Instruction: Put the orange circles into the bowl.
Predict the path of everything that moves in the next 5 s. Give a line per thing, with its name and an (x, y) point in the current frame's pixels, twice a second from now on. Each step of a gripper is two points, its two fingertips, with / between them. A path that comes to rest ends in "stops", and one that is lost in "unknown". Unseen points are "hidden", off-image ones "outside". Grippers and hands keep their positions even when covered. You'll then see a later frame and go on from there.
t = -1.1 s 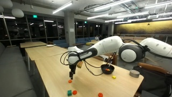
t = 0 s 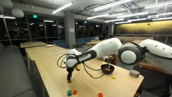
orange circle: (70, 81) (70, 81) (70, 81) (70, 80) (76, 74) (83, 68) (91, 66) (98, 65) (105, 65) (106, 69) (105, 69)
gripper: (71, 77)/(69, 82) (71, 78)/(70, 83) (71, 78)/(70, 83) (70, 79)/(70, 81) (74, 75)/(74, 78) (84, 67)/(83, 69) (93, 65)/(91, 66) (101, 64)/(98, 66) (107, 64)/(104, 66) (111, 66)/(106, 68) (111, 62)/(104, 64)

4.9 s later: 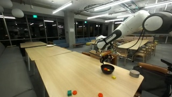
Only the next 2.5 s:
gripper: (111, 63)/(105, 65) (114, 59)/(108, 62) (120, 66)/(114, 70) (119, 64)/(115, 67) (123, 64)/(118, 66) (128, 66)/(123, 69)

